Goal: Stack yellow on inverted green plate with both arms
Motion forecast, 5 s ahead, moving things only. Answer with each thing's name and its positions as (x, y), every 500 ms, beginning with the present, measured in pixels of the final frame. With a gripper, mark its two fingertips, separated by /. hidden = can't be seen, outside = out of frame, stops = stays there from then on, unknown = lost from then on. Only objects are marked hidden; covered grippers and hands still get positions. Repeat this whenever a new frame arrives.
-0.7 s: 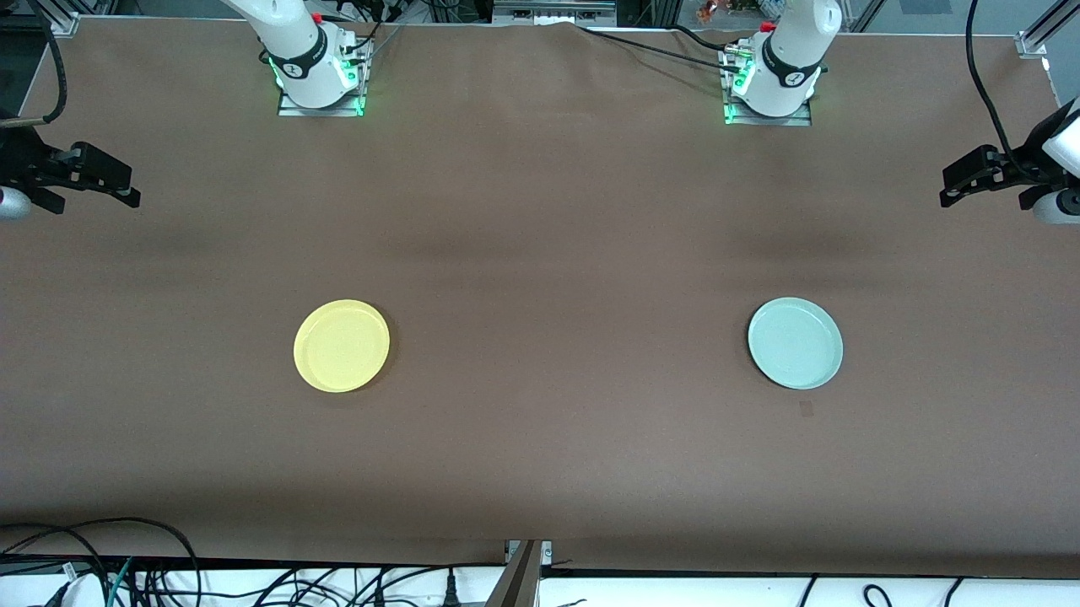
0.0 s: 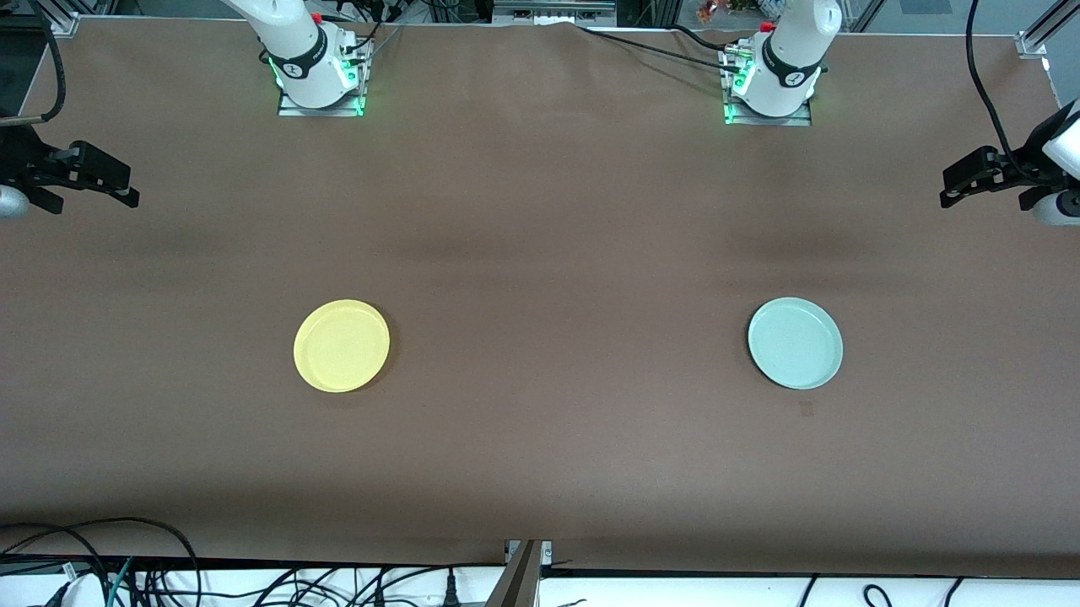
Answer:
pale green plate: (795, 342) (795, 342) (795, 342) (795, 342) (795, 342) (795, 342) (795, 344) (793, 352) (757, 348) (695, 330) (654, 310)
robot's left gripper: (945, 201)/(1018, 202) (941, 202)/(1013, 203) (921, 209)/(988, 211) (868, 298)/(924, 305) (832, 359)/(877, 372) (819, 360)/(858, 377) (829, 367)/(837, 371) (838, 375)/(839, 376) (804, 367)/(806, 368) (738, 343)/(739, 344) (668, 315)/(669, 315)
robot's right gripper: (63, 208)/(133, 202) (62, 210)/(132, 205) (59, 210)/(130, 205) (55, 210)/(126, 205) (123, 251)/(185, 245) (227, 344)/(278, 338) (263, 356)/(308, 352) (277, 353)/(315, 349) (271, 339)/(307, 336) (274, 342)/(308, 341) (286, 343)/(305, 343)

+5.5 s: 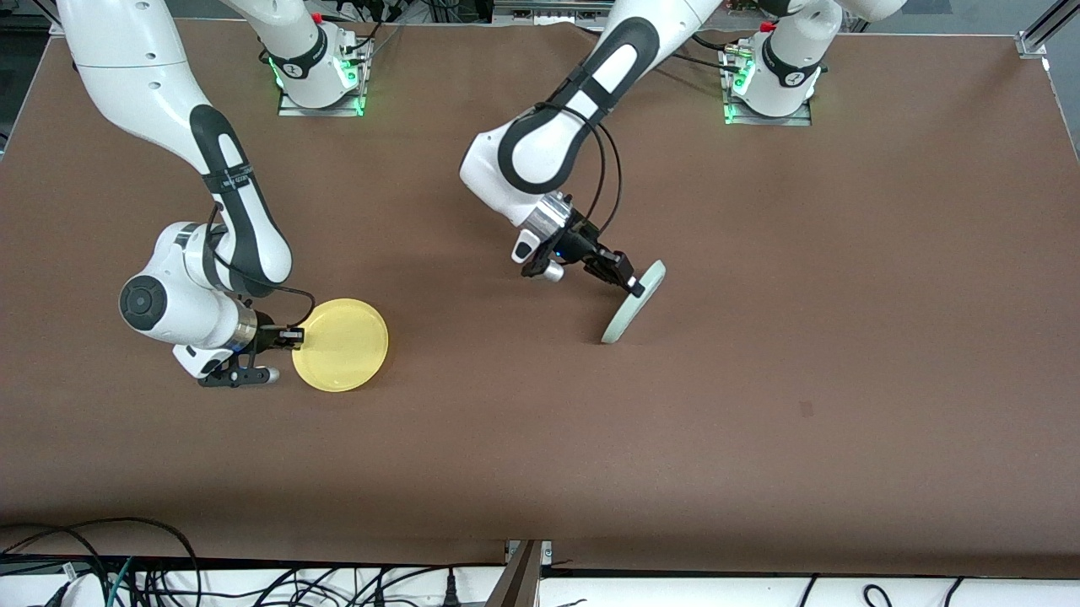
yellow plate: (339, 344) (331, 340) (323, 336) (339, 336) (413, 332) (543, 312) (612, 286) (633, 274) stops
pale green plate: (634, 302) (634, 291) (634, 280) (629, 278) (629, 278) (629, 278) hidden (629, 278) stops
robot's left gripper: (642, 294)/(643, 294) (594, 272)/(606, 272) (551, 284)/(591, 288) (548, 305)/(596, 304) (680, 341)/(737, 337) (839, 328)/(901, 317) (900, 256)/(971, 253) (950, 212)/(1020, 205) (916, 214)/(987, 211) stops
robot's right gripper: (294, 346)/(295, 346) (276, 349)/(277, 349) (268, 340)/(269, 340) (273, 342)/(274, 341) (357, 335)/(359, 335) (494, 303)/(495, 303) (573, 271)/(574, 271) (594, 254)/(596, 254) (591, 261)/(592, 262) (571, 264)/(601, 271) (435, 272)/(484, 291)

